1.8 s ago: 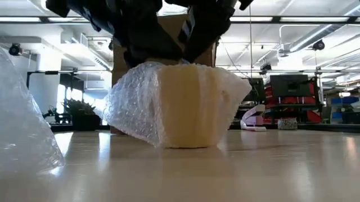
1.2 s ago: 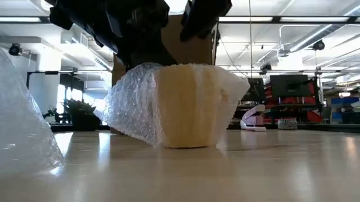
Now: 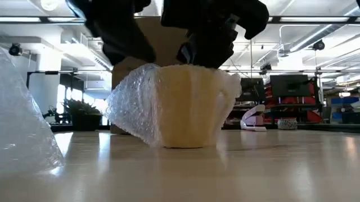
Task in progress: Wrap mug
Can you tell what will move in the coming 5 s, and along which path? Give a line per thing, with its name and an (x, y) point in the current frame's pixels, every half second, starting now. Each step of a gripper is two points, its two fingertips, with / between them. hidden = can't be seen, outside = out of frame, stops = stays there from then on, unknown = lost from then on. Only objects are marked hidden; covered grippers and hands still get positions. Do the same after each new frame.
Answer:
left gripper: (154, 62)/(114, 65) (171, 73)/(130, 80) (177, 70)/(135, 77) (179, 66)/(136, 76) (176, 66)/(134, 75) (169, 55)/(129, 67) (163, 50)/(125, 63) (158, 53)/(122, 64) (148, 54)/(115, 63) (138, 55)/(107, 62) (137, 56)/(105, 60)
right gripper: (205, 84)/(199, 80) (205, 86)/(199, 82) (201, 62)/(197, 59) (206, 55)/(202, 52) (207, 73)/(202, 70) (202, 81)/(197, 77) (203, 82)/(197, 78) (206, 87)/(199, 83) (202, 83)/(196, 80) (198, 80)/(193, 76) (192, 88)/(188, 84)

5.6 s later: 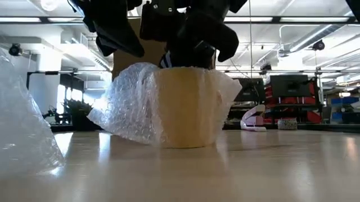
bubble wrap sheet: (165, 105) (166, 105) (168, 105) (169, 105) (171, 105) (175, 104) (178, 104) (177, 104) (179, 104) stops
right gripper: (183, 109)/(180, 103) (181, 85)/(178, 81) (179, 73)/(176, 69) (178, 89)/(175, 85) (182, 99)/(178, 94) (177, 80)/(174, 77) (175, 73)/(172, 69) (180, 91)/(176, 86) (183, 100)/(180, 95) (184, 103)/(181, 98) (185, 91)/(182, 87)

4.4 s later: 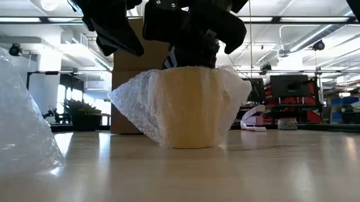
yellow mug: (191, 107) (191, 107) (195, 107) (195, 107) (199, 104) (193, 107) (192, 107) (192, 107) (193, 103) (181, 103) (177, 105)
bubble wrap sheet: (181, 105) (181, 105) (183, 104) (183, 104) (184, 100) (177, 104) (176, 104) (176, 104) (174, 98) (157, 99) (155, 102)
right gripper: (184, 103)/(181, 98) (184, 101)/(181, 96) (188, 67)/(185, 64) (215, 73)/(211, 70) (214, 94)/(208, 89) (200, 101)/(196, 96) (200, 97)/(195, 92) (207, 80)/(202, 76) (210, 90)/(204, 85) (190, 94)/(186, 90) (192, 67)/(188, 64)

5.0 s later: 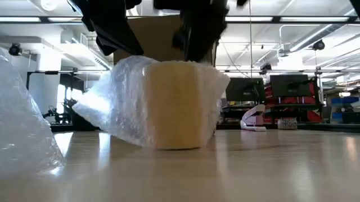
yellow mug: (177, 105) (177, 105) (177, 105) (178, 105) (201, 40) hidden hidden hidden hidden hidden hidden
bubble wrap sheet: (155, 102) (156, 102) (156, 102) (157, 102) (194, 39) hidden hidden hidden hidden hidden hidden
left gripper: (142, 55)/(106, 56) (131, 47)/(98, 50) (124, 48)/(92, 50) (124, 48)/(92, 50) (124, 48)/(93, 50) (125, 48)/(94, 50) (126, 47)/(94, 50) (125, 49)/(94, 51) (123, 53)/(92, 54) outside outside
right gripper: (192, 67)/(188, 64) (202, 24)/(199, 21) (200, 67)/(186, 65) (191, 113)/(179, 99) outside outside outside (188, 55)/(182, 52) (176, 68)/(171, 65) outside outside

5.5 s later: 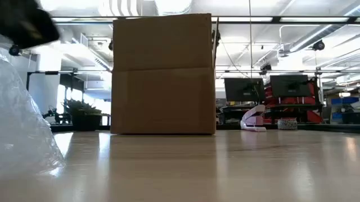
bubble wrap sheet: (16, 123) (16, 125) (16, 126) (31, 120) (69, 102) (108, 85) (117, 81) (119, 67) (77, 71) (65, 82) (64, 93)
right gripper: outside outside outside outside outside (236, 70)/(233, 66) (169, 64)/(162, 47) (183, 67)/(180, 61) (208, 29)/(206, 25) (160, 87)/(158, 82) (173, 136)/(168, 128)

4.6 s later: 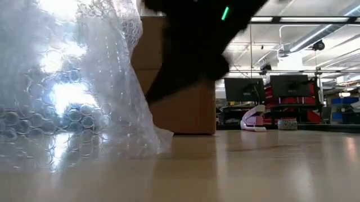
bubble wrap sheet: (65, 84) (76, 96) (135, 110) (143, 122) (149, 129) (161, 138) (170, 145) (172, 148) stops
left gripper: outside outside outside outside outside outside (3, 78)/(0, 77) (4, 90)/(0, 89) (9, 89)/(3, 88) (18, 86)/(12, 87) (24, 83)/(17, 85)
right gripper: (147, 104)/(145, 99) (195, 135)/(189, 127) (301, 127)/(296, 125) (259, 102)/(255, 99) (229, 137)/(225, 134) (264, 101)/(261, 98) (285, 79)/(282, 76) outside outside outside (184, 46)/(176, 40)

